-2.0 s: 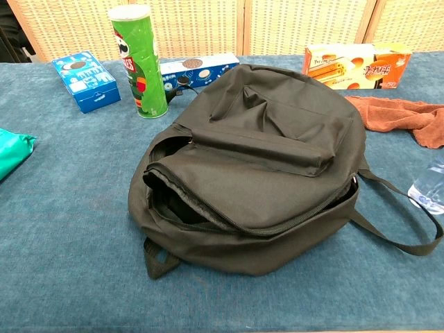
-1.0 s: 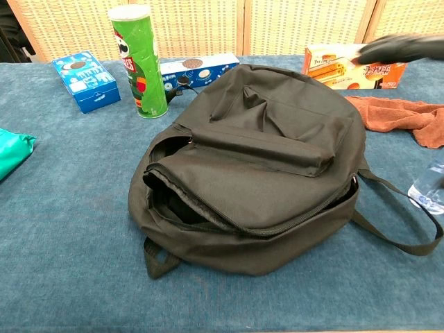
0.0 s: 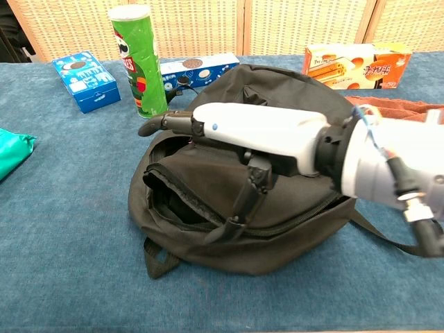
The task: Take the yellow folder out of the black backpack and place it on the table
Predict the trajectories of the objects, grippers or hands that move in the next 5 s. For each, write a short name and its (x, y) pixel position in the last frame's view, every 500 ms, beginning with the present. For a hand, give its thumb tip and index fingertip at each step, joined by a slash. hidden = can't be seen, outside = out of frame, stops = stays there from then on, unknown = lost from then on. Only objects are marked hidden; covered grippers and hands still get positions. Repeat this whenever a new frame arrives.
black backpack: (248, 171) (248, 171) (248, 171) (248, 169) (247, 165) (246, 162) (246, 160) (246, 157) (245, 156) (245, 153) (246, 149)
left robot hand: outside outside outside outside outside (81, 182)/(131, 78) (130, 200)/(188, 102) (169, 210)/(230, 124) (196, 208)/(259, 133) (203, 207)/(261, 142) (213, 204)/(267, 139)
right robot hand: (204, 241)/(140, 133) (203, 218)/(155, 116) (225, 172)/(205, 135) (225, 137)/(209, 108) (228, 80)/(212, 55) (225, 58)/(213, 34) (229, 50)/(216, 26) (218, 36)/(203, 15) (217, 33)/(202, 12) (223, 25)/(207, 3) (230, 21)/(214, 1)

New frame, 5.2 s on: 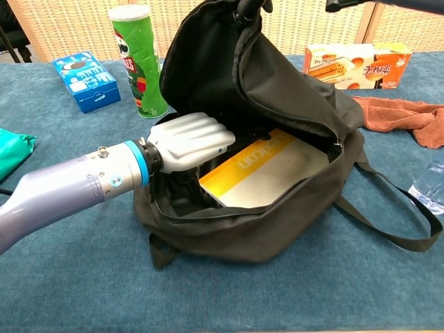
black backpack: (247, 148) (248, 146) (249, 145) (249, 145) (250, 145) (250, 144) (251, 143) (252, 143) (253, 147) (255, 156) (253, 163)
yellow and white folder: (268, 179) (268, 178) (269, 171) (277, 165) (280, 160) (274, 152) (243, 116) (166, 77) (62, 81) (17, 118) (19, 148)
left robot hand: (217, 203)/(270, 137) (219, 201)/(270, 137) (221, 179)/(265, 133) (229, 160)/(265, 131) (234, 149)/(263, 133) (225, 145)/(251, 130) (173, 114)/(214, 72) (83, 59)/(130, 20) (0, 35)/(47, 19) outside outside
right robot hand: (232, 19)/(216, 0) (234, 18)/(218, 0) (239, 16)/(223, 0) (241, 15)/(226, 0) (245, 14)/(230, 0) (252, 12)/(237, 0) (270, 11)/(258, 0) (296, 16)/(283, 0) (308, 37)/(292, 10) (302, 82)/(278, 41) (314, 140)/(258, 79)

